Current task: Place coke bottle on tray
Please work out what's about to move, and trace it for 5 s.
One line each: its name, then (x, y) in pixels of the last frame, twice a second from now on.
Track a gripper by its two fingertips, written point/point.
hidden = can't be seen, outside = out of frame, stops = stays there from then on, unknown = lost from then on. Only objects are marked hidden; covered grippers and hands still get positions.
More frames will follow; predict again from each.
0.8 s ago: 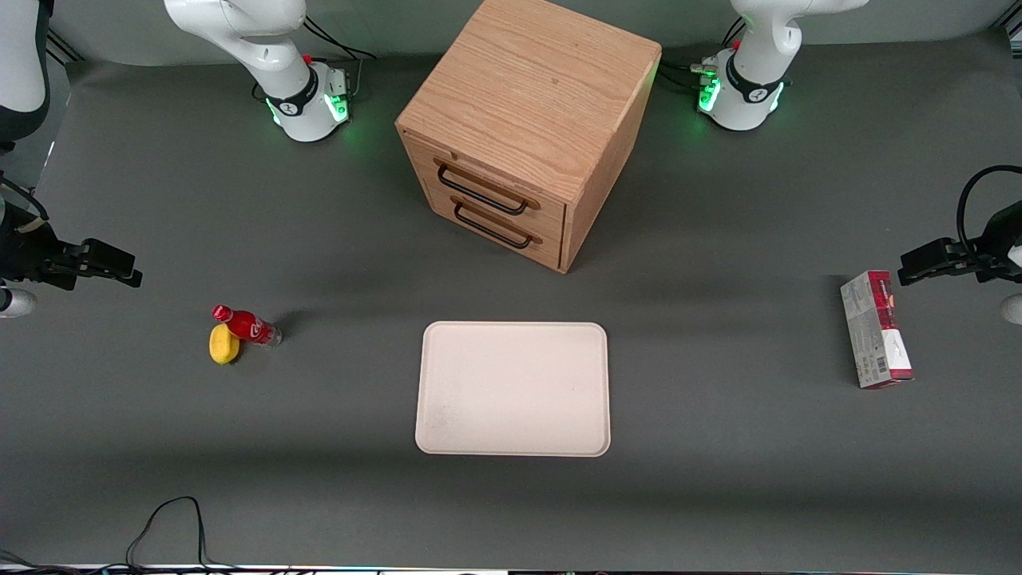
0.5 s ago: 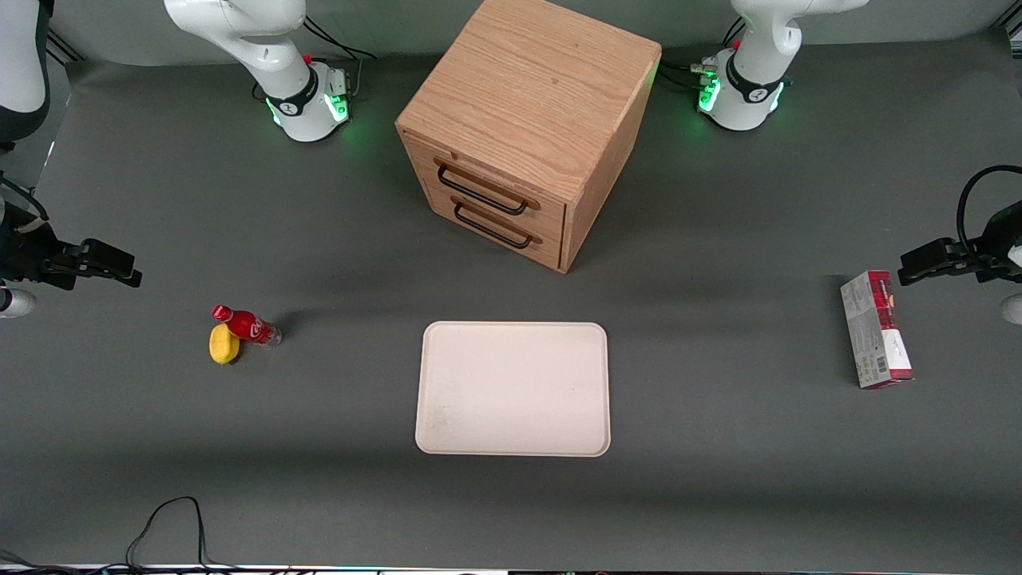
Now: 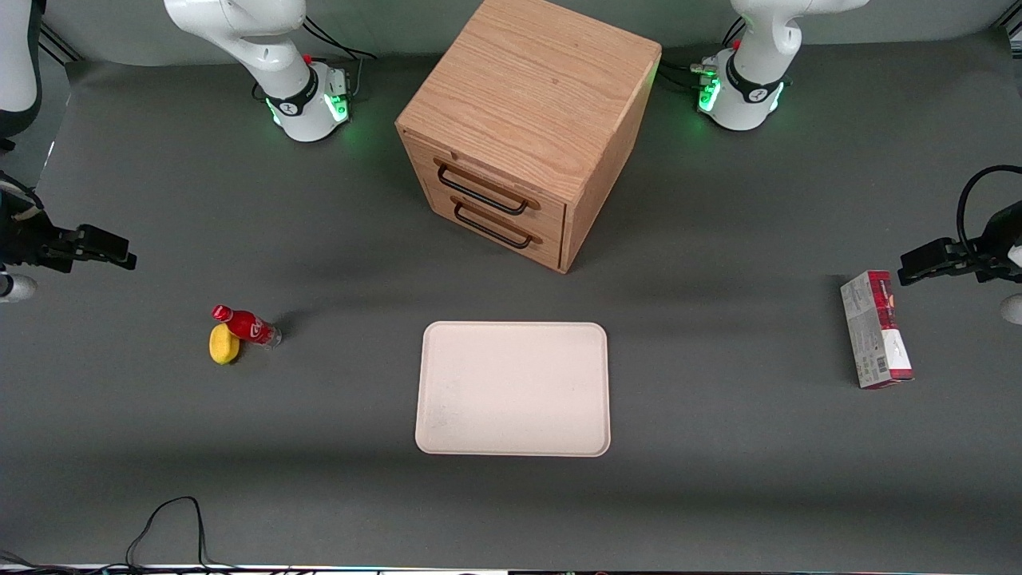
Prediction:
red coke bottle: (249, 327) (249, 327) (249, 327) (249, 327) (249, 327) (249, 327) (240, 330) (171, 298) (143, 288) (275, 329) (394, 337)
gripper: (73, 266)/(132, 263) (102, 251)/(158, 245) (146, 284)/(197, 278) (187, 308)/(233, 303) (201, 315)/(246, 311) (215, 318)/(239, 315) (214, 321)/(230, 319) (134, 289)/(153, 287) (85, 262)/(108, 259) (241, 322)/(263, 315) (379, 316)/(398, 305)

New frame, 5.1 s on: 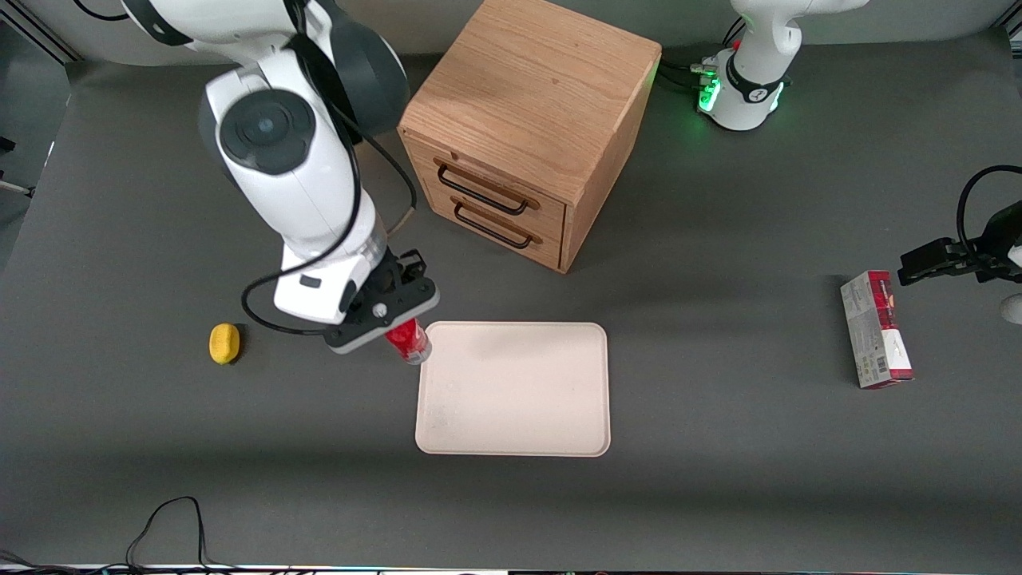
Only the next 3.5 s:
red coke bottle: (406, 337) (431, 386) (440, 407) stops
gripper: (382, 320)/(401, 310) (417, 381)/(433, 372) (426, 401)/(441, 392) (410, 409)/(450, 387) (351, 359)/(409, 333) (223, 297)/(291, 280) (99, 279)/(163, 272) (79, 274)/(141, 270)

